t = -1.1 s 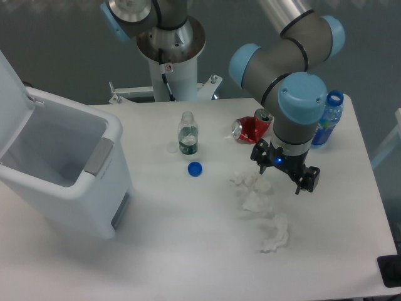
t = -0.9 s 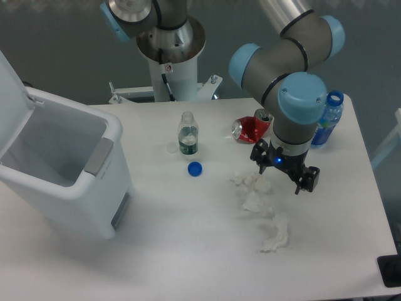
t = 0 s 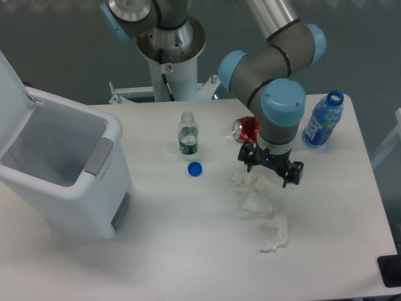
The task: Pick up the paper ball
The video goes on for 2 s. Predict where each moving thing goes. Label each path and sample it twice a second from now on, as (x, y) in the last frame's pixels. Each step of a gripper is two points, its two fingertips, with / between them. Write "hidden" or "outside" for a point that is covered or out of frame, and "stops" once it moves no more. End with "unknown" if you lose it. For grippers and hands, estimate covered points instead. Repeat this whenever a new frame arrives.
gripper: (284, 182)/(251, 169) (279, 170)/(249, 156) (266, 178)/(239, 167) (256, 176)/(236, 167) (248, 174)/(243, 172)

